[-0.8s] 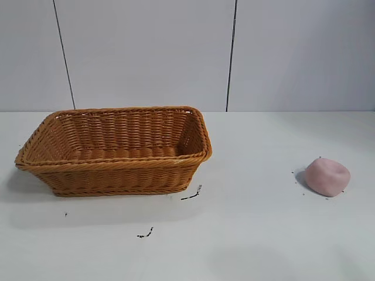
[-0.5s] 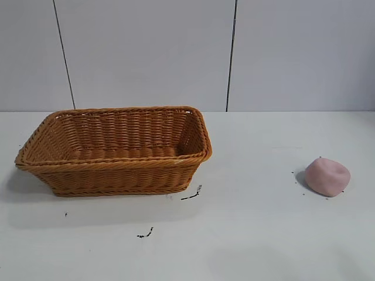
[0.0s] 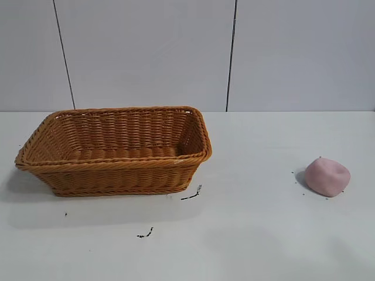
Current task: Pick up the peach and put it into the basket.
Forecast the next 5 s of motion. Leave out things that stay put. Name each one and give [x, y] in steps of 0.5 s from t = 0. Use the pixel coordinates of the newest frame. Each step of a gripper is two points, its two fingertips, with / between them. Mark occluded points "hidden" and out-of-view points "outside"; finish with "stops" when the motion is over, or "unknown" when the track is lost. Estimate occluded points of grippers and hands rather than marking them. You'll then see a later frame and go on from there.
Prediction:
pink plush peach: [328, 177] [328, 177] [328, 177] [328, 177] [329, 177] [335, 162] [324, 95] [234, 62] [162, 100] [136, 144] [133, 155]
black robot gripper: outside outside outside [307, 175]/[363, 176] [312, 176]/[354, 173] [323, 163]/[345, 156] [315, 96]/[332, 88] [225, 63]/[240, 55] [155, 102]/[167, 94] [123, 134]/[160, 120] [148, 93]/[195, 83]

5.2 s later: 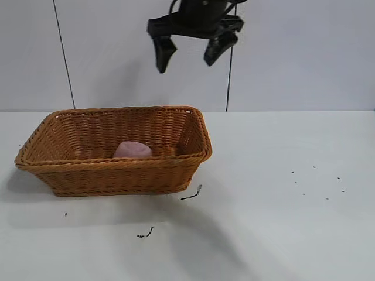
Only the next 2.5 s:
black robot gripper: [162, 73]/[209, 66] [273, 56]/[321, 54] outside outside outside outside

